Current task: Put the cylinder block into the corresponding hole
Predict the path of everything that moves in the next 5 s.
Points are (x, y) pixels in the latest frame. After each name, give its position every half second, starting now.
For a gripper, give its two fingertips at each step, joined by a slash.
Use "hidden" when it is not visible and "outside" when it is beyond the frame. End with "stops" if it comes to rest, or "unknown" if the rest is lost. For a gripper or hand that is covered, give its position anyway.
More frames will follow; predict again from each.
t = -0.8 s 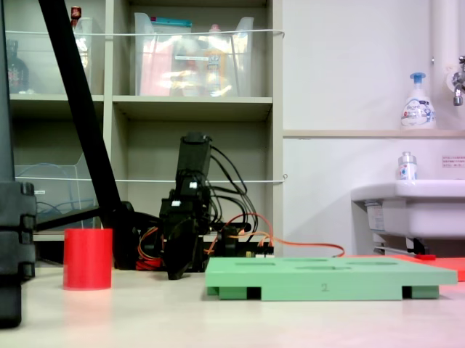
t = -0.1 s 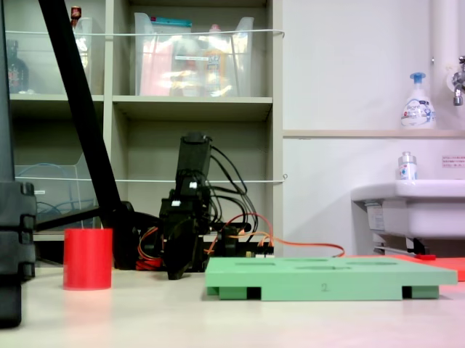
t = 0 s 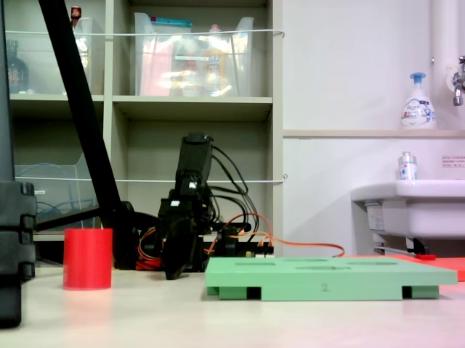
red cylinder block: (88, 259) (88, 259) (88, 259) (88, 259) (88, 259) (97, 246) (109, 231) (137, 215) (234, 196) (295, 197) (300, 221)
gripper: (187, 311)/(180, 291) (145, 265)/(168, 225) (135, 271)/(169, 220) (122, 287)/(156, 231) (97, 306)/(134, 247) (84, 316)/(119, 263) (91, 310)/(117, 270) (123, 252)/(155, 210) (253, 230)/(286, 191) (287, 238)/(315, 201) (280, 266)/(311, 231)

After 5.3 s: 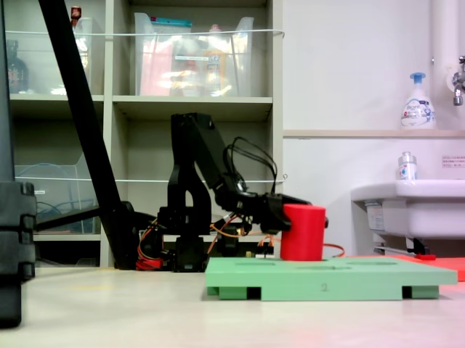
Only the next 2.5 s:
red cylinder block: (303, 233) (310, 239) (305, 251) stops
gripper: (283, 275)/(314, 241) (289, 282)/(321, 248) (261, 299)/(304, 258) (243, 254)/(278, 209) (177, 247)/(183, 206) (186, 305)/(183, 276)

